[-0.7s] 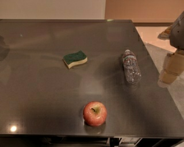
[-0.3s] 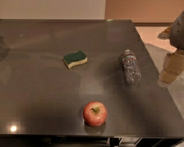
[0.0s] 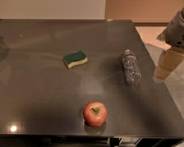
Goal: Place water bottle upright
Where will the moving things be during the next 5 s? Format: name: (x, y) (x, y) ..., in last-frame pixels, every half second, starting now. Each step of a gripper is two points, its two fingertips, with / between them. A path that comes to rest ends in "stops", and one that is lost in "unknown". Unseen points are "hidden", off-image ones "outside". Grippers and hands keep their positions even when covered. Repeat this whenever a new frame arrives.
clear plastic water bottle: (132, 67) (132, 67) (132, 67) (132, 67) (132, 67) (132, 67) (132, 67) (132, 67) (134, 67) (131, 61) (128, 54)
robot gripper: (157, 81)/(158, 39) (151, 76)/(157, 40) (140, 71)/(150, 47) (128, 67)/(146, 51) (124, 62)/(159, 47) (118, 59)/(154, 50) (116, 59)/(149, 54) (119, 60)/(145, 57) (124, 61)/(138, 59) (120, 55)/(133, 52) (116, 49)/(127, 44)

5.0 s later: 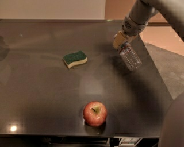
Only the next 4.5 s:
clear plastic water bottle: (128, 54) (126, 48) (124, 42) (122, 37) (122, 36) (122, 37) (121, 38) (120, 40) (120, 41) (120, 42)
robot gripper: (116, 49)/(127, 44) (115, 43)/(124, 37) (113, 37)/(122, 29) (113, 33)/(120, 24) (114, 32)/(122, 23) (115, 32)/(123, 23) (115, 33)/(123, 25) (115, 35)/(123, 27) (115, 37)/(123, 28) (116, 38)/(124, 29)

